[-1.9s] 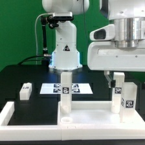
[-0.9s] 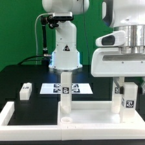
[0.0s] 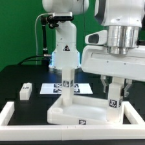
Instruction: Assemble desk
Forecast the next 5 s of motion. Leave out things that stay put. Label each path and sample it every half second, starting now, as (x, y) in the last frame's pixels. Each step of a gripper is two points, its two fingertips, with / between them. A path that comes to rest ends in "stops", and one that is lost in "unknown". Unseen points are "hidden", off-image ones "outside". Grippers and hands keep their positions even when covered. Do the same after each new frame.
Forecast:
white table leg: (68, 87) (65, 89) stops
white table leg: (115, 103) (118, 101) stops
gripper: (111, 93)/(122, 95) (102, 86)/(126, 89) (94, 72)/(119, 74) (81, 68)/(105, 69) (56, 63)/(80, 63) (30, 77)/(53, 76) (26, 78)/(48, 76) (11, 81)/(31, 80) (11, 84)/(31, 83) (16, 91)/(34, 90) (15, 92)/(33, 92)

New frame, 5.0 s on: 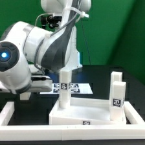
white table leg: (26, 91) (27, 91) (27, 91) (26, 78) (26, 71) (23, 65) (24, 62) (38, 66) (45, 70) (53, 72) (58, 73)
gripper: (15, 92)/(33, 92) (18, 92)/(30, 92) (20, 92)/(28, 92) (20, 75)/(29, 74) (20, 71)/(29, 70) (17, 53)/(28, 53) (18, 54)/(29, 54) (36, 50)/(48, 50) (35, 55)/(47, 55) (48, 56)/(60, 56) (53, 57)/(64, 57)

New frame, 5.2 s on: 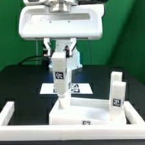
white table leg: (116, 92) (116, 92) (116, 92) (116, 92) (116, 92) (116, 92) (115, 92) (114, 91) (112, 91) stops
white table leg: (60, 74) (65, 76) (69, 78) (68, 82) (65, 85) (62, 89) (59, 92) (59, 94) (59, 96) stops
gripper: (54, 57)/(65, 57) (56, 58)/(68, 58) (64, 63)/(75, 63) (66, 65)/(76, 65) (59, 68)/(70, 68) (58, 73)/(68, 74) (54, 75)/(64, 76) (55, 80)/(65, 81) (57, 80)/(70, 81) (52, 79)/(75, 82) (49, 76)/(72, 78)

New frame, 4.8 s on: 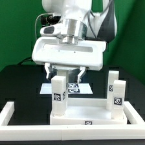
white square tabletop: (88, 112) (88, 112) (88, 112) (88, 112) (88, 112) (88, 114) (89, 114) (92, 115) stops
white table leg: (63, 89) (63, 89) (63, 89) (63, 89) (63, 89) (65, 89) (60, 91) (63, 92) stops
white table leg: (112, 91) (112, 91) (112, 91) (112, 91) (112, 91) (115, 92) (110, 90) (114, 92) stops
white table leg: (118, 100) (118, 100) (118, 100) (118, 100) (118, 100) (118, 102) (121, 99) (125, 101) stops
white table leg: (59, 96) (59, 96) (59, 96) (59, 96) (58, 96) (56, 97) (61, 98) (64, 100) stops
gripper: (52, 80)/(75, 83) (42, 75)/(65, 77) (47, 76)/(69, 77) (47, 80)/(70, 82) (54, 80)/(63, 82) (56, 80)/(61, 83) (64, 83)/(64, 85) (70, 85)/(68, 86) (63, 86)/(67, 89) (58, 86)/(73, 88) (56, 86)/(76, 88)

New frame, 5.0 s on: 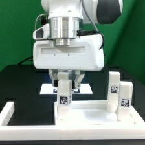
white square tabletop: (92, 115) (95, 116) stops
white table leg: (63, 92) (65, 92) stops
white table leg: (114, 92) (117, 92) stops
white table leg: (125, 101) (127, 102) stops
white table leg: (64, 100) (67, 100) (67, 101) (67, 101) (67, 101) (67, 101) (68, 101) stops
gripper: (56, 86)/(76, 88) (62, 87)/(68, 88) (64, 88)/(64, 91) (64, 87)/(63, 91) (58, 88)/(72, 91) (56, 88)/(80, 87) (62, 87)/(72, 88) (66, 85)/(71, 88) (66, 87)/(67, 90) (61, 90)/(76, 94) (52, 91)/(77, 90)

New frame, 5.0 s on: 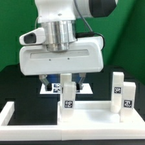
white table leg: (68, 102) (63, 102) (63, 102) (66, 103) stops
gripper: (52, 91)/(77, 90) (56, 91)/(69, 91) (58, 90)/(66, 92) (66, 90)/(66, 94) (67, 90)/(70, 95) (60, 90)/(77, 96) (55, 92)/(78, 94) (62, 92)/(70, 94) (66, 92)/(68, 95) (69, 92)/(66, 96) (71, 90)/(66, 97)

